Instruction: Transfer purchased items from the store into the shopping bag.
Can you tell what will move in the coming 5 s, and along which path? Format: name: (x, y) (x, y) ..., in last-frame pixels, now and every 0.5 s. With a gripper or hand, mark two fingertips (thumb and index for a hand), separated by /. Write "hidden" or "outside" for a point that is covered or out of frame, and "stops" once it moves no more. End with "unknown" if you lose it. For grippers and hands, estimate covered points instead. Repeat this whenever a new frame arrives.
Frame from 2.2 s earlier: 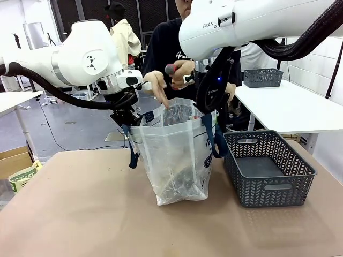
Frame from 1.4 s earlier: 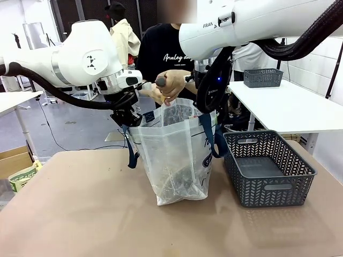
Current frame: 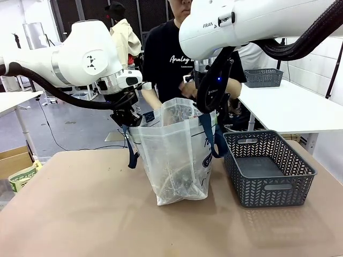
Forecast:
gray perforated plastic basket: (267, 169) (267, 169) (267, 169) (267, 169) (267, 169) (264, 156) (262, 140) (266, 116) (277, 100) (289, 97) (301, 97)
hand on the left: outside outside outside outside outside outside outside outside (254, 91)/(261, 100) (275, 88)/(283, 94) (290, 88)/(299, 94)
hand on the right: (182, 84)/(182, 93) (235, 132)/(233, 138) (238, 135)/(241, 143) (243, 132)/(243, 140) (248, 127)/(244, 135) (243, 119)/(243, 128) (239, 109)/(240, 118) (242, 93)/(238, 101) (250, 85)/(250, 91) (262, 85)/(264, 91) (275, 87)/(276, 97)
robot's left gripper: (135, 139)/(135, 138) (135, 139)/(135, 138) (135, 139)/(135, 138) (135, 139)/(135, 138) (135, 139)/(135, 138) (135, 137)/(135, 137) (137, 136)/(137, 136) (143, 133)/(143, 133) (149, 131)/(148, 131) (149, 132)/(149, 132) (154, 131)/(154, 131)
robot's right gripper: (213, 124)/(213, 124) (213, 124)/(213, 124) (213, 124)/(213, 124) (213, 124)/(213, 124) (213, 124)/(213, 124) (212, 125)/(212, 125) (207, 123)/(207, 123) (198, 123)/(198, 123) (191, 122)/(191, 122) (187, 122)/(187, 122) (180, 122)/(180, 122)

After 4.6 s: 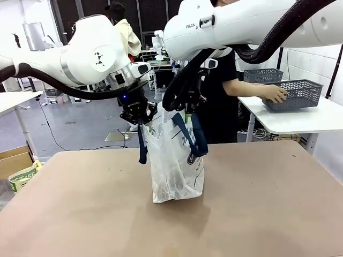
gray perforated plastic basket: (292, 96) (303, 97) (305, 98) stops
hand on the left: (279, 87)/(287, 93) (293, 88)/(302, 95) (295, 90)/(304, 96) (286, 96)/(294, 102) (243, 124)/(241, 130) (230, 139)/(228, 145) (232, 139)/(230, 145) (233, 139)/(230, 144) (234, 139)/(232, 144) (234, 140)/(232, 144) (232, 140)/(229, 145)
hand on the right: (264, 85)/(266, 91) (278, 88)/(278, 99) (281, 88)/(279, 102) (282, 87)/(280, 102) outside outside outside outside outside outside (257, 75)/(256, 81)
robot's left gripper: (150, 131)/(149, 131) (156, 131)/(155, 131) (161, 131)/(161, 131) (162, 130)/(162, 130) (166, 130)/(166, 130) (167, 129)/(167, 129) (172, 123)/(167, 126) (179, 116)/(163, 123) (184, 116)/(163, 125) (184, 125)/(163, 133) (179, 129)/(167, 132)
robot's right gripper: (185, 122)/(185, 122) (179, 122)/(179, 122) (176, 122)/(176, 122) (176, 122)/(175, 122) (173, 121)/(173, 121) stops

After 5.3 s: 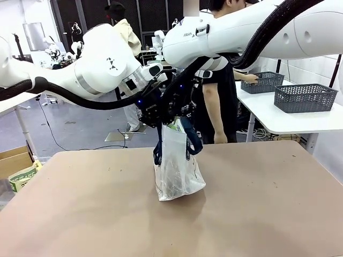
gray perforated plastic basket: (262, 82) (273, 89) (286, 88) stops
hand on the right: (258, 78)/(257, 82) (265, 84)/(264, 89) (278, 82)/(275, 88) outside outside outside outside outside outside outside outside
robot's left gripper: (175, 131)/(169, 133) (168, 134)/(168, 134) stops
robot's right gripper: (173, 123)/(172, 123) (172, 125)/(172, 125) (172, 125)/(172, 125) (177, 123)/(170, 120) (190, 118)/(172, 110) (215, 113)/(190, 107) (231, 108)/(208, 106) (231, 108)/(208, 106) (235, 107)/(214, 107) (230, 109)/(214, 108) (231, 96)/(225, 96)

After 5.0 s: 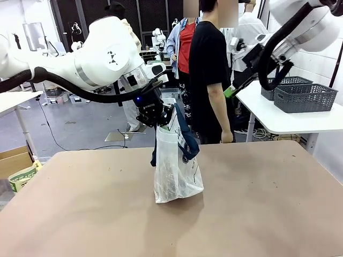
translucent shopping bag with blue handles: (176, 155) (176, 155) (175, 156) (173, 156) (163, 151) (136, 142) (106, 132) (88, 128) (87, 131) (83, 128) (66, 120)
robot's left gripper: (167, 134)/(167, 135) (167, 134)/(167, 135) (164, 136)/(163, 136) (165, 139)/(164, 139) (157, 124)/(156, 124) (137, 108)/(136, 107) (100, 95)/(99, 95) (70, 99)/(70, 99) (76, 101)/(75, 101) (74, 102)/(73, 102) (55, 90)/(54, 90)
robot's right gripper: (231, 96)/(225, 96) (246, 86)/(240, 87) stops

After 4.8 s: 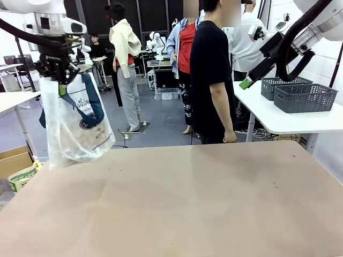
translucent shopping bag with blue handles: (76, 122) (53, 118) (50, 130) (47, 145) (49, 150) (50, 154) (50, 155) stops
robot's left gripper: (63, 95)/(62, 95) (41, 92)/(40, 92) (36, 107)/(35, 107) (34, 123)/(33, 122) (33, 129)/(32, 128) (33, 133)/(32, 133) (34, 135)/(33, 134) (34, 135)/(33, 135) (40, 136)/(27, 136) (44, 125)/(18, 125) (48, 115)/(20, 114)

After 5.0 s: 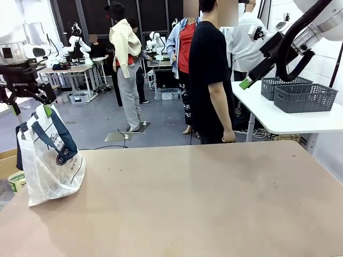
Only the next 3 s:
robot's left gripper: (48, 115)/(20, 114) (48, 115)/(20, 114) (48, 115)/(20, 114) (53, 109)/(27, 108) (74, 96)/(64, 99) (83, 94)/(82, 93) (87, 92)/(86, 90)

